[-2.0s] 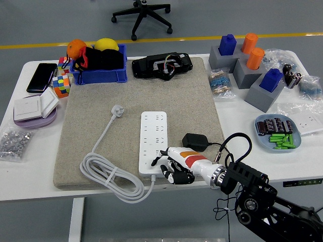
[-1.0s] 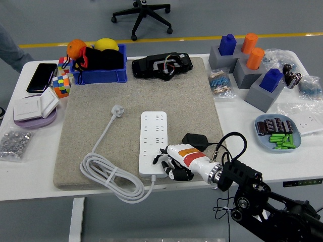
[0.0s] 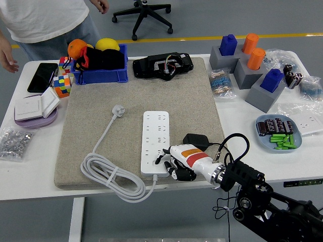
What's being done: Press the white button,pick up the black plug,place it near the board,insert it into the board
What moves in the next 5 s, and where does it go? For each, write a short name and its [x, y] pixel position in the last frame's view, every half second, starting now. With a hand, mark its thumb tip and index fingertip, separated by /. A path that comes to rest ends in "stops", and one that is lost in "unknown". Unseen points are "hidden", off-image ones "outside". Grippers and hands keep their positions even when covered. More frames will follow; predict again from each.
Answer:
black plug adapter: [195, 142] [195, 142] [195, 142] [195, 142] [195, 142] [195, 142] [195, 142] [192, 142] [183, 137] [168, 143] [167, 143]
white and black robot hand: [166, 162]/[156, 163] [172, 136]/[164, 134] [190, 127]/[188, 112] [189, 144]/[195, 117] [190, 149]/[191, 125] [191, 150]/[189, 130] [191, 150]/[189, 132] [189, 150]/[185, 132] [179, 147]/[175, 127] [166, 153]/[159, 133] [164, 153]/[157, 133]
human hand with watch on the right: [101, 12]/[104, 13] [134, 47]/[149, 53] [138, 101]/[167, 107] [138, 118]/[170, 118] stops
human hand on the left: [13, 64]/[15, 72] [29, 57]/[27, 65] [41, 43]/[41, 47] [48, 35]/[48, 39] [45, 33]/[45, 37] [42, 31]/[43, 35] [41, 29]/[42, 34] [42, 31]/[43, 35] stops

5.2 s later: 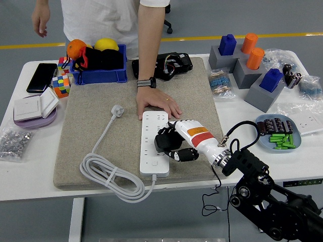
black plug adapter: [168, 142] [168, 144] [167, 146] [167, 147] [167, 148] stops
white and black robot hand: [165, 152]/[158, 133] [164, 154]/[157, 135] [163, 156]/[157, 136] [163, 157]/[156, 137] [163, 158]/[156, 138] [163, 159]/[156, 139] stops
human hand on the left: [41, 32]/[43, 37] [42, 33]/[43, 37] [43, 34]/[44, 38] [44, 35]/[45, 39] [44, 35]/[45, 39] [43, 35]/[45, 39] [43, 35]/[45, 39] [44, 35]/[45, 40] [44, 35]/[46, 39] [38, 46]/[33, 51] [38, 54]/[29, 60]

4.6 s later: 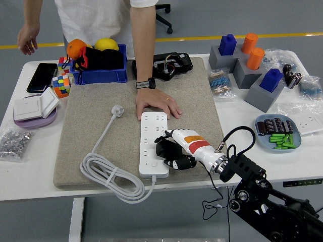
white and black robot hand: [164, 161]/[154, 142] [163, 160]/[154, 139] [162, 160]/[155, 136] [166, 160]/[161, 135] [166, 167]/[161, 144] [164, 169]/[159, 146] [159, 169]/[154, 147] [156, 170]/[151, 149] [155, 170]/[150, 150] [152, 172]/[148, 151] [152, 172]/[148, 151]
human hand with watch on the right: [139, 120]/[169, 119] [139, 120]/[169, 119] [139, 120]/[169, 118] [139, 120]/[169, 118] [139, 120]/[169, 118] [139, 120]/[168, 118] [135, 120]/[173, 120] [135, 129]/[169, 129] [136, 132]/[166, 132] stops
human hand on the left: [36, 48]/[30, 54] [39, 56]/[28, 62] [40, 62]/[26, 68] stops

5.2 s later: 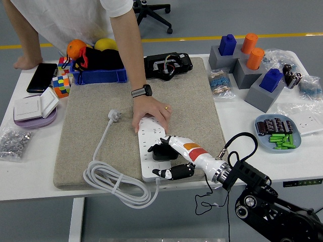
white and black robot hand: [152, 171]/[148, 151] [147, 160]/[142, 138] [186, 130]/[186, 109] [223, 132]/[229, 113] [231, 134]/[240, 114] [236, 133]/[244, 114] [240, 129]/[247, 111] [232, 131]/[238, 114] [232, 133]/[237, 117] [239, 131]/[245, 116] [248, 123]/[254, 108]
human hand with watch on the right: [136, 133]/[167, 133] [136, 133]/[167, 132] [137, 130]/[168, 132] [130, 93]/[158, 94] [94, 2]/[100, 1] outside outside outside outside outside outside

